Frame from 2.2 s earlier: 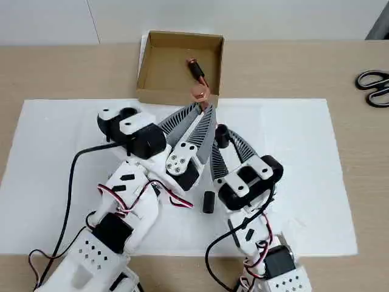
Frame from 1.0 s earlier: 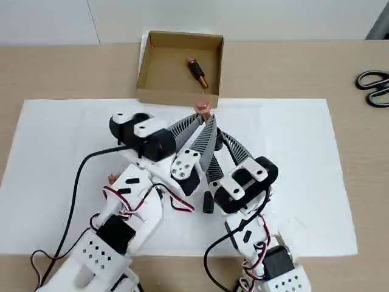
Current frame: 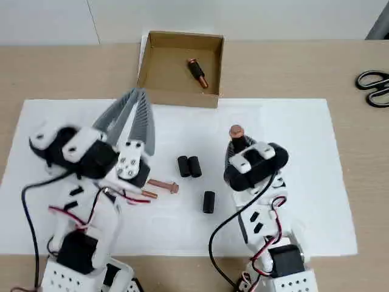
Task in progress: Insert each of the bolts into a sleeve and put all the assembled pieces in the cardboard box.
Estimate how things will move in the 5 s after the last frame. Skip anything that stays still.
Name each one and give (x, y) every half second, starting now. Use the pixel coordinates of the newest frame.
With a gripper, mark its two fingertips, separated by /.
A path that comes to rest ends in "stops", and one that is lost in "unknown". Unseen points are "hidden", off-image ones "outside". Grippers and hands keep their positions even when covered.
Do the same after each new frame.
copper bolt with black sleeve: (197, 72) (197, 72) hidden hidden (209, 69) hidden (209, 69) stops
copper bolt: (239, 139) hidden hidden hidden (173, 77) (160, 83) (156, 84) stops
black sleeve: (239, 142) hidden hidden hidden (172, 75) (160, 83) (157, 85) stops
black sleeve: (184, 166) (184, 166) (184, 166) (184, 166) (184, 166) (184, 166) (184, 166) (184, 166) (184, 166) (179, 168) (171, 170)
left gripper: (136, 88)/(143, 89) (84, 118)/(89, 118) (79, 118)/(83, 118) (79, 118)/(83, 118) (48, 137)/(52, 136) (46, 145)/(50, 145) (49, 149)/(54, 148) (72, 156)/(77, 156) stops
right gripper: (232, 142)/(246, 137) (219, 85)/(232, 80) (187, 72)/(198, 67) (182, 74)/(203, 65) (183, 78)/(205, 69) (185, 83)/(209, 75) (174, 115)/(199, 109) (171, 138)/(194, 133) (176, 155)/(199, 148) (179, 167)/(201, 160) (178, 171)/(200, 164)

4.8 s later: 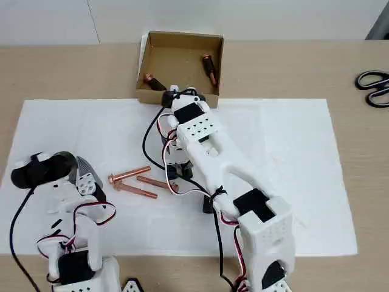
black sleeve: (187, 169) (190, 168) (191, 169) (192, 169) (193, 170) (191, 158) hidden (227, 155) (227, 159) (226, 162) (227, 167)
left gripper: (72, 156)/(77, 156) (72, 156)/(77, 156) (72, 156)/(77, 156) (72, 156)/(77, 156) (76, 153)/(80, 153) (83, 149)/(87, 148) (71, 158)/(76, 158) (79, 162)/(85, 160) (96, 167)/(103, 162) (109, 172)/(120, 161) (121, 170)/(133, 156)
right gripper: (178, 170)/(200, 164) (179, 171)/(201, 164) (181, 171)/(200, 165) (184, 170)/(200, 166) (185, 170)/(199, 166) (184, 159)/(198, 155) (193, 139)/(208, 136) (213, 151)/(227, 147) (221, 162)/(235, 159) (220, 165)/(234, 162) (220, 170)/(234, 166)

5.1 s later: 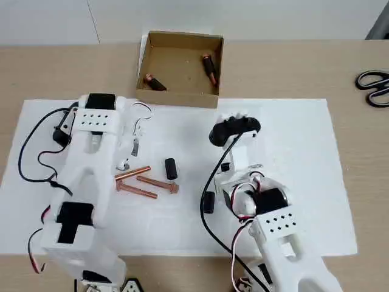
copper bolt: (129, 174) (129, 174) (130, 174) (130, 158) (129, 105) (158, 87) (186, 94) (201, 107) (209, 116) stops
black sleeve: (227, 169) (226, 166) (225, 164) (225, 165) (226, 154) (228, 137) (226, 135) (221, 139) (217, 142) (215, 143) (213, 144)
copper bolt: (135, 190) (134, 193) (133, 197) (132, 203) (132, 203) (132, 203) hidden hidden hidden hidden hidden
copper bolt: (159, 184) (159, 184) (158, 185) (155, 192) (153, 196) stops
left gripper: (123, 170)/(135, 155) (120, 177)/(130, 164) (119, 181)/(126, 170) (122, 162)/(127, 153) (119, 109)/(126, 100) (151, 84)/(161, 78) (182, 86)/(194, 84) (195, 100)/(211, 100) (203, 109)/(220, 111) (203, 110)/(219, 113) (202, 111)/(217, 114)
right gripper: (220, 172)/(234, 168) (219, 170)/(233, 166) (219, 168)/(233, 164) (219, 169)/(233, 165) (218, 157)/(233, 151) (220, 138)/(235, 132) (219, 134)/(232, 128) (213, 138)/(227, 132) (209, 141)/(222, 134) (207, 142)/(221, 135) (205, 142)/(219, 136)

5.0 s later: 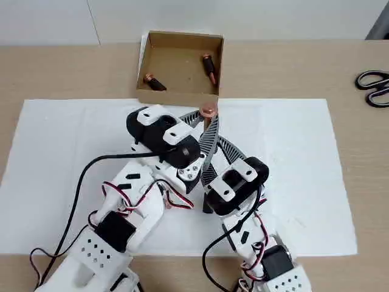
copper bolt: (208, 119) (201, 131) (214, 135) (226, 140) hidden hidden hidden (192, 70) stops
black sleeve: (213, 144) (210, 145) (219, 143) (227, 142) hidden hidden hidden hidden (196, 74) stops
left gripper: (202, 111)/(217, 114) (193, 123)/(211, 127) (165, 119)/(177, 122) (136, 114)/(144, 117) (95, 116)/(99, 116) (86, 117)/(90, 117) (86, 117)/(91, 117) (69, 121)/(74, 121) (65, 128)/(69, 128) (60, 132)/(64, 132) (54, 136)/(58, 136)
right gripper: (205, 142)/(219, 136) (203, 143)/(216, 137) (211, 142)/(225, 135) (218, 141)/(233, 133) (227, 94)/(241, 89) (201, 71)/(213, 66) (191, 74)/(203, 69) (189, 75)/(207, 69) (173, 99)/(193, 92) (166, 124)/(188, 115) (162, 148)/(185, 137)

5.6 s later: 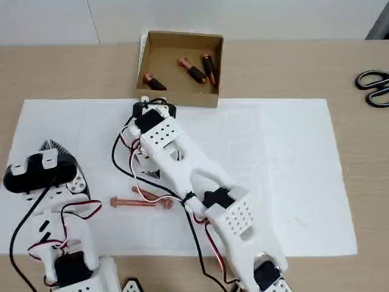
copper bolt: (132, 203) (132, 203) (132, 203) (132, 203) (132, 203) (132, 203) (132, 203) (132, 203) (132, 203) (131, 210) (129, 196)
black sleeve: hidden (179, 143) (188, 135) (192, 124) (193, 123) hidden hidden hidden hidden hidden hidden
left gripper: (47, 141)/(50, 140) (49, 141)/(53, 140) (62, 158)/(67, 157) (73, 171)/(78, 169) (94, 175)/(102, 169) (108, 185)/(124, 175) (111, 200)/(136, 182) (114, 208)/(138, 188) (118, 215)/(139, 195) (122, 214)/(132, 203) (120, 198)/(128, 189)
right gripper: (158, 178)/(182, 163) (168, 154)/(184, 146) (181, 136)/(195, 131) (185, 128)/(200, 123) (193, 137)/(208, 131) (220, 164)/(235, 158) (221, 168)/(236, 163) (225, 168)/(240, 162) (230, 166)/(245, 161) stops

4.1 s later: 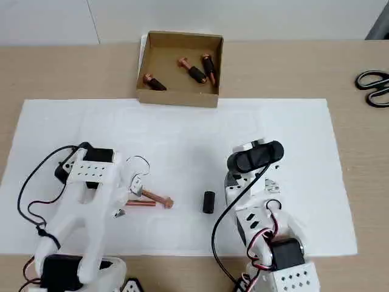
copper bolt: (132, 203) (131, 212) (129, 192) (143, 161) (139, 109) (156, 97) (172, 99) (182, 110) (188, 116) (181, 113) (184, 121)
black sleeve: hidden hidden hidden (219, 156) (196, 156) (191, 147) (191, 144) stops
left gripper: (119, 216)/(139, 196) (123, 214)/(130, 205) (119, 194)/(128, 185) (134, 161)/(142, 153) (130, 102)/(142, 102) (148, 93)/(162, 93) (165, 97)/(180, 97) (175, 106)/(188, 108) (182, 113)/(195, 115) (174, 110)/(188, 111) (177, 117)/(192, 120)
right gripper: (231, 165)/(246, 161) (231, 165)/(246, 161) (231, 166)/(246, 161) (213, 163)/(227, 156) (190, 161)/(204, 154) (185, 151)/(199, 143) (185, 148)/(198, 139) stops

